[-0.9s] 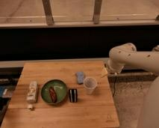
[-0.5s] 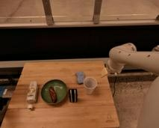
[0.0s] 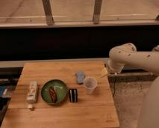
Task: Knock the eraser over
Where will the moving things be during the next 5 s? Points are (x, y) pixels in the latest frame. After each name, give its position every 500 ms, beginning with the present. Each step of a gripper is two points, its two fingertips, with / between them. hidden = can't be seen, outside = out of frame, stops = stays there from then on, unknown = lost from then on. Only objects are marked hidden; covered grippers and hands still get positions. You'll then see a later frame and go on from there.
robot's right gripper: (101, 76)/(116, 72) (101, 76)/(116, 72) (101, 76)/(116, 72) (101, 77)/(115, 72) (98, 78)/(112, 72) (91, 83)/(104, 76) (86, 89)/(99, 80) (85, 91)/(98, 81) (83, 93)/(95, 84) (81, 95)/(93, 85) (76, 98)/(89, 87)

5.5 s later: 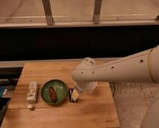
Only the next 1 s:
robot's right gripper: (74, 99)/(87, 87) (74, 98)/(87, 86) (78, 92)/(91, 82)

